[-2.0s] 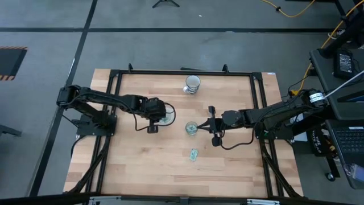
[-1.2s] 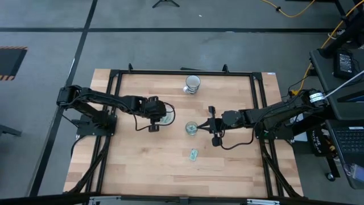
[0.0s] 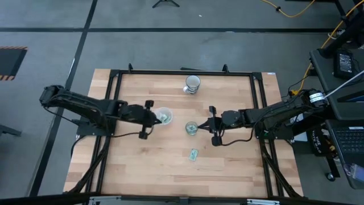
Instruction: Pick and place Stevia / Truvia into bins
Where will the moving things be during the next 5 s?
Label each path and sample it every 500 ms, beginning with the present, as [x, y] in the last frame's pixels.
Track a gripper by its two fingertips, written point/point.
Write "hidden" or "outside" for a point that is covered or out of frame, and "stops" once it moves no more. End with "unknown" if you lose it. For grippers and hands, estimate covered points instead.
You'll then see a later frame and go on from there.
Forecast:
robot's left gripper: [162, 122]/[162, 122] [160, 132]/[160, 132] [160, 133]/[160, 133] [160, 135]/[160, 135] [160, 134]/[160, 135] [160, 135]/[160, 135] [161, 137]/[161, 137] [161, 137]/[161, 137] [161, 137]/[161, 137] [161, 138]/[161, 139] [164, 133]/[163, 138]
robot's right gripper: [198, 128]/[198, 128] [201, 136]/[201, 136] [201, 145]/[201, 145] [197, 162]/[197, 162] [196, 165]/[197, 160] [193, 163]/[195, 156] [192, 162]/[193, 155] [193, 160]/[194, 155] [193, 159]/[193, 159] [192, 158]/[192, 158] [192, 151]/[192, 151]

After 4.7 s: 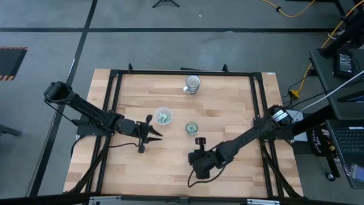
green sweetener packet: hidden [190, 146] [190, 142] [189, 137] [188, 133] [187, 134] [187, 134] [187, 134] [187, 133] [181, 131] [170, 123]
robot's left gripper: [163, 137]/[162, 139] [165, 129]/[164, 136] [175, 130]/[174, 137] [183, 130]/[182, 137] [186, 126]/[185, 134] [185, 133]/[183, 140] [185, 132]/[184, 136] [185, 132]/[184, 135] [185, 133]/[185, 133] [182, 131]/[182, 131] [166, 119]/[166, 119]
robot's right gripper: [192, 157]/[192, 157] [192, 150]/[192, 150] [190, 143]/[190, 143] [190, 140]/[190, 140] [189, 135]/[189, 135] [189, 135]/[189, 135] [189, 134]/[189, 134] [189, 135]/[189, 135] [189, 135]/[189, 134] [190, 140]/[188, 133] [194, 133]/[193, 129]

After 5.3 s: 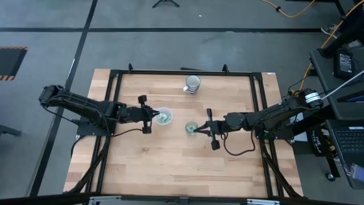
robot's left gripper: [159, 113]/[159, 113] [159, 111]/[159, 111] [160, 116]/[160, 116] [162, 114]/[162, 116] [163, 112]/[163, 113] [156, 109]/[156, 109] [149, 103]/[149, 103] [145, 102]/[145, 102] [144, 104]/[144, 104] stops
robot's right gripper: [194, 132]/[194, 131] [194, 132]/[194, 132] [194, 132]/[194, 132] [194, 133]/[194, 132] [195, 132]/[195, 132] [200, 126]/[200, 126] [200, 120]/[200, 120] [200, 120]/[200, 120] [204, 120]/[204, 119] [217, 116]/[217, 116] [222, 114]/[222, 114]

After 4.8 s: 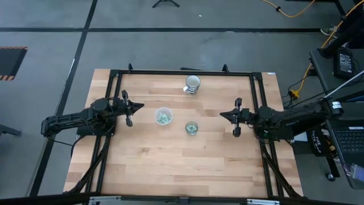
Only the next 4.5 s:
robot's right gripper: [220, 114]/[220, 114] [226, 116]/[226, 115] [227, 117]/[227, 117] [227, 117]/[227, 117] [227, 120]/[227, 120] [230, 123]/[230, 123] stops

